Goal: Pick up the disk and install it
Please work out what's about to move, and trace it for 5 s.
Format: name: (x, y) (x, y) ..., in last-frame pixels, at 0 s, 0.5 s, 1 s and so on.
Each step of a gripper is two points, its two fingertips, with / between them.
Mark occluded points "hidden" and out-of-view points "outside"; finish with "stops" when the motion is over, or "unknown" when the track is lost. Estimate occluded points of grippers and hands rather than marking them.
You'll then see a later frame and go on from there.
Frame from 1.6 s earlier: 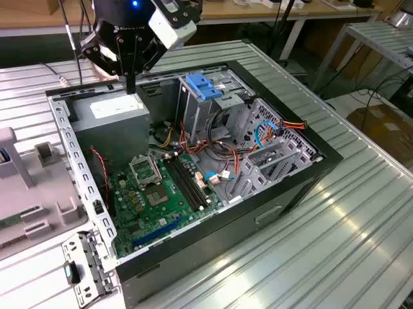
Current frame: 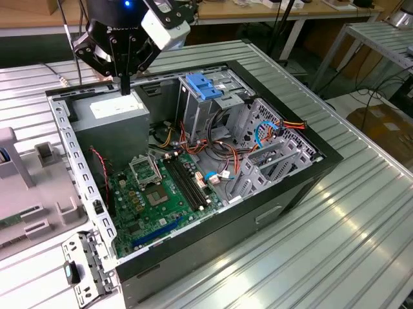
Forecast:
gripper: (126, 93)/(126, 93) (125, 93)/(125, 93) (122, 94)/(122, 94) (122, 94)/(122, 94) (121, 94)/(121, 94) (121, 94)/(121, 94) (120, 94)/(120, 94) stops

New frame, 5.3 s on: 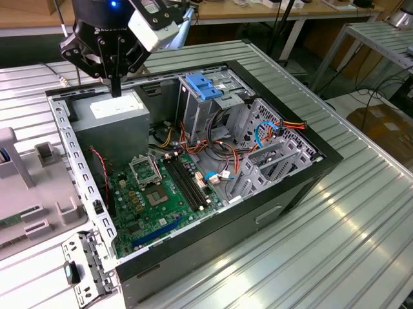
gripper: (117, 95)/(116, 95) (116, 95)/(116, 95) (115, 95)/(115, 95) (114, 96)/(114, 96) (113, 96)/(112, 96) (111, 96)/(111, 96) (110, 96)/(110, 96) (109, 97)/(109, 97) (108, 97)/(108, 97) stops

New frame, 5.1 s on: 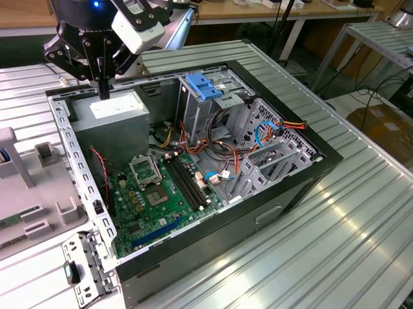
gripper: (105, 97)/(105, 97) (104, 98)/(104, 98) (103, 98)/(103, 98) (103, 98)/(102, 98) (102, 98)/(101, 98) (101, 98)/(101, 98) (101, 98)/(100, 98) (100, 99)/(100, 99) (99, 99)/(99, 99) stops

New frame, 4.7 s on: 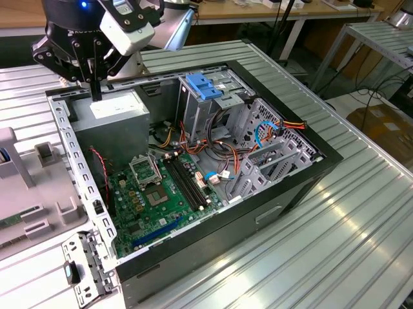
gripper: (98, 99)/(97, 99) (96, 99)/(96, 100) (95, 100)/(95, 100) (94, 100)/(93, 100) (93, 100)/(92, 100) (91, 101)/(91, 101) (90, 101)/(89, 101) (86, 102)/(85, 102) (83, 102)/(82, 102) (81, 103)/(80, 103) (79, 103)/(79, 103)

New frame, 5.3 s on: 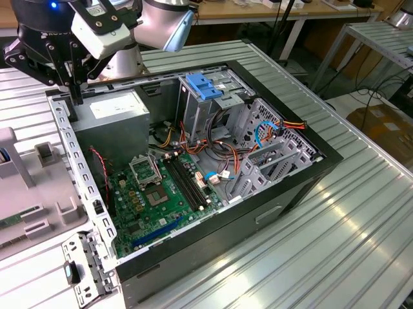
gripper: (79, 103)/(78, 103) (78, 103)/(77, 104) (77, 104)/(76, 104) (76, 104)/(75, 104) (75, 104)/(75, 104) (74, 104)/(73, 104) (73, 104)/(72, 105) (72, 105)/(71, 105) (71, 105)/(70, 105) stops

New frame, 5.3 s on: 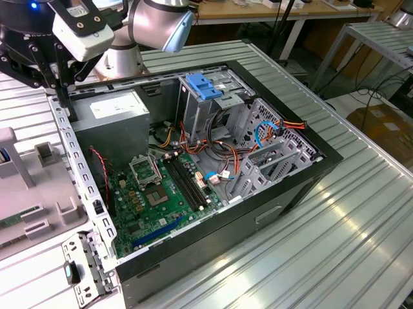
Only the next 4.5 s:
gripper: (67, 106)/(67, 106) (65, 106)/(65, 106) (63, 107)/(63, 107) (62, 107)/(62, 107) (60, 107)/(60, 107) (59, 107)/(58, 108) (56, 108)/(56, 108) (52, 109)/(52, 109) (50, 109)/(50, 110) (48, 110)/(48, 110)

